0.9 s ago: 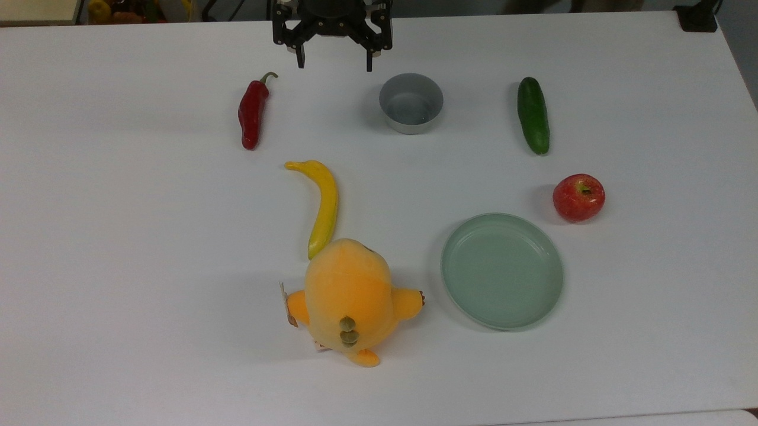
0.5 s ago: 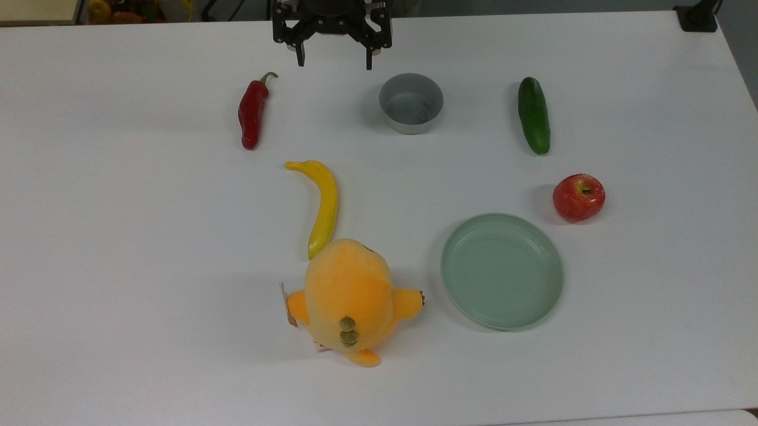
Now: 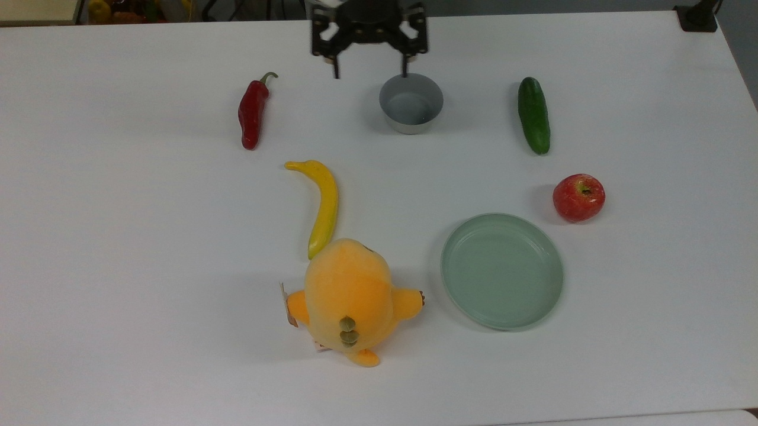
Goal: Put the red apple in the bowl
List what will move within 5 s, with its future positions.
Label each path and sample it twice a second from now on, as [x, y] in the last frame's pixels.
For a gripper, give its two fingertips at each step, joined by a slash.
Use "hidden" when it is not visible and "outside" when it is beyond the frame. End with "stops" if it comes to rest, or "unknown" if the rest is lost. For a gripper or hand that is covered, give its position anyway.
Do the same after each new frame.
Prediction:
red apple: [579, 198] [579, 198] [579, 198] [579, 198] [579, 198] [580, 198] [583, 198] [578, 172] [486, 94] [439, 93] [428, 95]
gripper: [342, 74]/[403, 73] [473, 111]/[534, 111] [548, 153]/[605, 149] [561, 181]/[616, 175] [564, 189]/[616, 182] [560, 194]/[611, 187] [565, 196]/[605, 191] [559, 169]/[601, 163] [468, 90]/[507, 85] [425, 90]/[461, 86] [414, 92]/[451, 88]

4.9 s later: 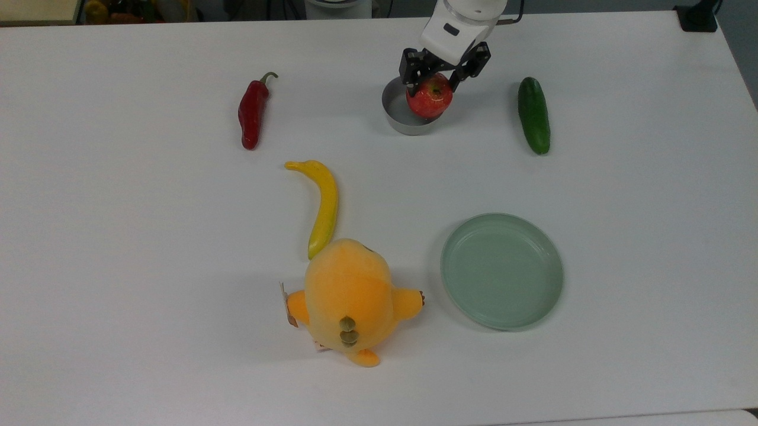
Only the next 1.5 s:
gripper: [415, 91]/[451, 88] [410, 89]/[456, 85] [370, 75]/[428, 78] [292, 69]/[351, 82]

